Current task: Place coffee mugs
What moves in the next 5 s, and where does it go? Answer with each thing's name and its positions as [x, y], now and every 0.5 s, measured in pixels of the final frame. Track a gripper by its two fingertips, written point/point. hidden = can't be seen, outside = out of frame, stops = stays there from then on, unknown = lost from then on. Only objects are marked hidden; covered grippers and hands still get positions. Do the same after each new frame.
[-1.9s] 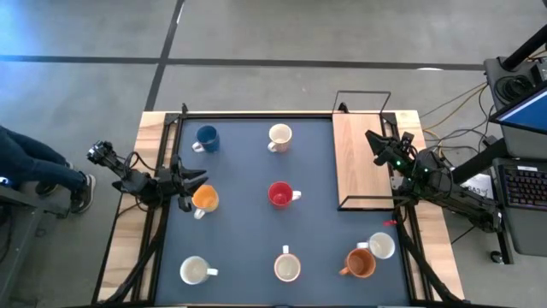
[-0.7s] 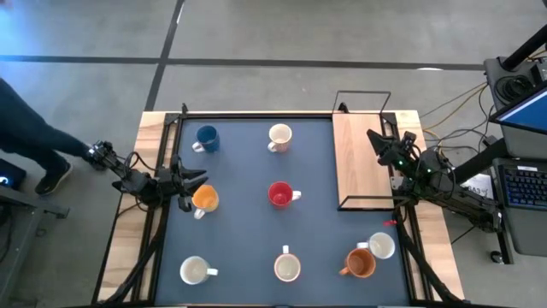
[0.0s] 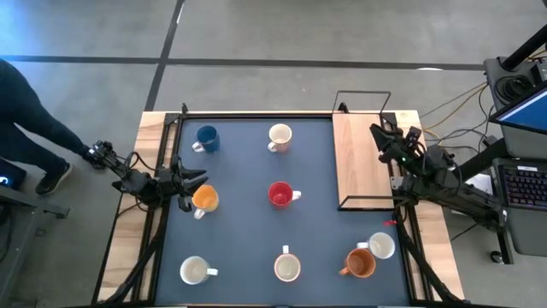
robot's right gripper: [363, 128]/[365, 126] [352, 130]/[356, 128] [350, 134]/[355, 133] [336, 151]/[340, 149] [333, 180]/[337, 178] [344, 214]/[348, 212] [362, 236]/[366, 234] [368, 245]/[373, 242] [371, 245]/[376, 241] [385, 259]/[389, 254] [380, 259]/[384, 253]

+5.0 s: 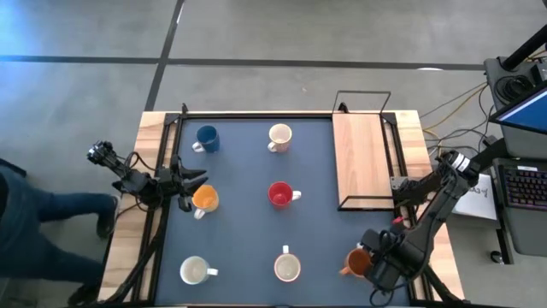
white patterned mug: [379, 246] hidden hidden hidden hidden [351, 225] hidden hidden hidden [373, 122] [374, 120]
robot's right gripper: [380, 259]/[384, 253] [378, 262]/[380, 255] [379, 256]/[380, 250] [380, 259]/[380, 258] [368, 249]/[368, 249] [343, 232]/[343, 232] [323, 203]/[323, 203] [341, 158]/[341, 158] [351, 139]/[351, 139] [359, 131]/[359, 131] [368, 128]/[368, 127]

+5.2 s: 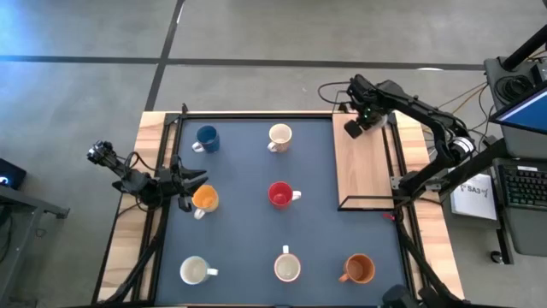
robot's right gripper: [365, 125]/[365, 124] [364, 123]/[365, 122] [366, 118]/[368, 117] [367, 118]/[369, 116] [366, 115]/[368, 114] [359, 112]/[361, 111] [324, 136]/[326, 134] [297, 169]/[298, 167] [286, 180]/[286, 179] [284, 185]/[287, 181] [286, 187]/[287, 186]

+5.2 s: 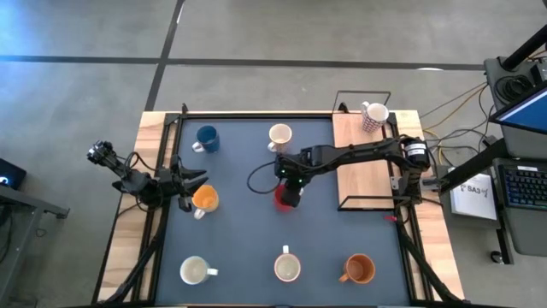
red mug: [286, 198] [303, 185] [307, 175] [309, 166] [310, 161] [310, 162] [310, 163] [315, 161] [328, 152] [344, 142] [346, 134]
robot's right gripper: [288, 186]/[288, 186] [301, 176]/[301, 175] [306, 157]/[306, 157] [309, 149]/[309, 144] [317, 153]/[321, 149] [320, 158]/[325, 154] [319, 162]/[321, 160] [322, 158]/[322, 158] [337, 142]/[337, 142] [350, 134]/[350, 134] [353, 125]/[353, 125]

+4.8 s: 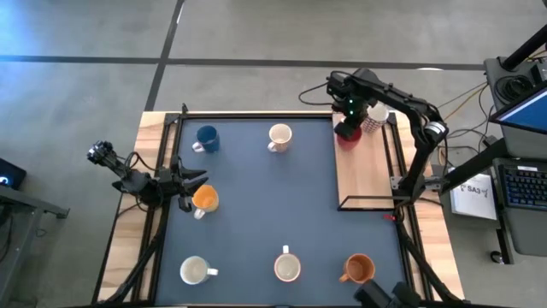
red mug: [348, 136] [345, 131] [347, 128] [348, 128] [348, 128] [348, 128] [349, 126] [349, 123] [350, 120] stops
robot's right gripper: [356, 128]/[356, 128] [351, 123]/[351, 123] [355, 119]/[358, 116] [350, 116]/[353, 114] [339, 126]/[343, 122] [342, 130]/[346, 126] [344, 130]/[346, 129] [346, 128]/[346, 128] [345, 125]/[345, 124] stops

